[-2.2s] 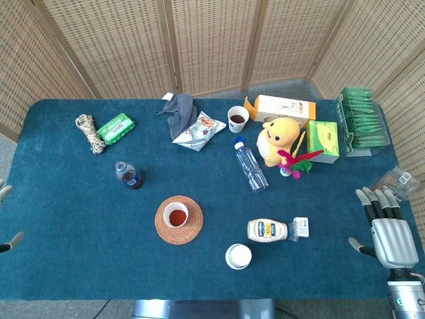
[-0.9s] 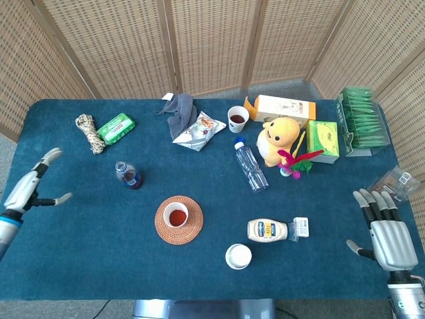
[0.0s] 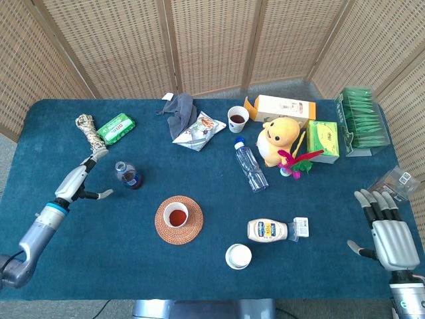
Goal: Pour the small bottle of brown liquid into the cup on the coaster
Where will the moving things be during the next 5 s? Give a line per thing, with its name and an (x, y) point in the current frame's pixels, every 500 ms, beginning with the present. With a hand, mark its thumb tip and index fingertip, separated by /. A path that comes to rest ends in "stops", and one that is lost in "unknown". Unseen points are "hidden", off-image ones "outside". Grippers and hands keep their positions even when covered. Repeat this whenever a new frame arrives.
small bottle of brown liquid: (129, 175) (129, 175) (129, 175) (129, 175) (129, 174) (123, 175) (118, 178) (125, 181) (140, 182) (151, 183) (159, 186)
left robot hand: (112, 191)/(108, 151) (122, 188)/(117, 148) (131, 187)/(126, 149) (135, 184)/(132, 154) (137, 178)/(137, 162) (131, 181)/(132, 165) (124, 188)/(128, 170) (129, 192)/(137, 173) (142, 192)/(152, 172) (152, 194)/(165, 175) (159, 198)/(173, 180)
right robot hand: (348, 241)/(355, 193) (349, 241)/(358, 192) (351, 241)/(360, 191) (352, 241)/(362, 191) (353, 241)/(363, 191) (351, 241)/(360, 191) (349, 242)/(358, 192) (349, 242)/(359, 192) (352, 241)/(363, 191) (354, 241)/(366, 190) (355, 241)/(367, 190)

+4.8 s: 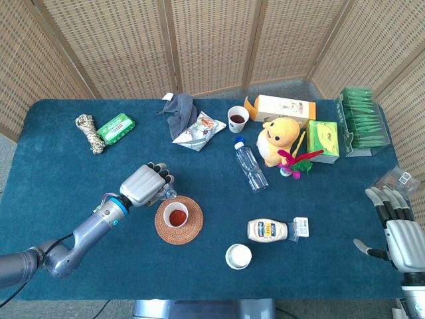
left robot hand: (158, 198)/(173, 179) (161, 199)/(175, 182) (162, 200)/(177, 185) (163, 200)/(177, 186) (163, 199)/(177, 186) (163, 199)/(177, 187) (163, 197)/(178, 187) (166, 197)/(181, 189) (167, 196)/(181, 188) (166, 196)/(181, 188) (163, 198)/(179, 189)

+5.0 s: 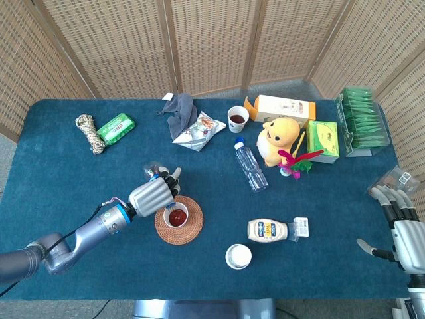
small bottle of brown liquid: (160, 184) (152, 185) (134, 179) (110, 172) (102, 176) (113, 175) (116, 172) (120, 173) (122, 175) stops
left robot hand: (163, 198)/(179, 189) (156, 197)/(170, 182) (139, 190)/(152, 170) (116, 182)/(122, 161) (110, 182)/(109, 164) (121, 180)/(120, 164) (124, 176)/(122, 160) (128, 177)/(126, 161) (128, 181)/(126, 160) (126, 183)/(119, 153) (114, 186)/(108, 151)
right robot hand: (358, 240)/(372, 189) (355, 241)/(367, 190) (350, 243)/(360, 192) (345, 244)/(353, 194) (341, 245)/(348, 196) stops

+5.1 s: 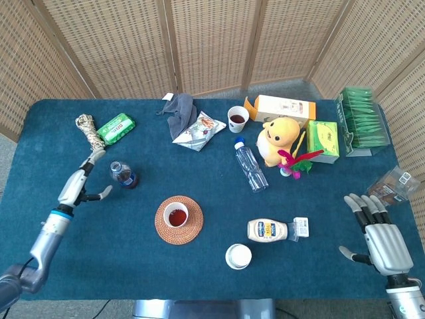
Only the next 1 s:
left robot hand: (111, 187)/(105, 152) (73, 190)/(66, 154) (30, 207)/(23, 168)
right robot hand: (340, 247)/(345, 197) (339, 249)/(344, 198) (347, 243)/(354, 193)

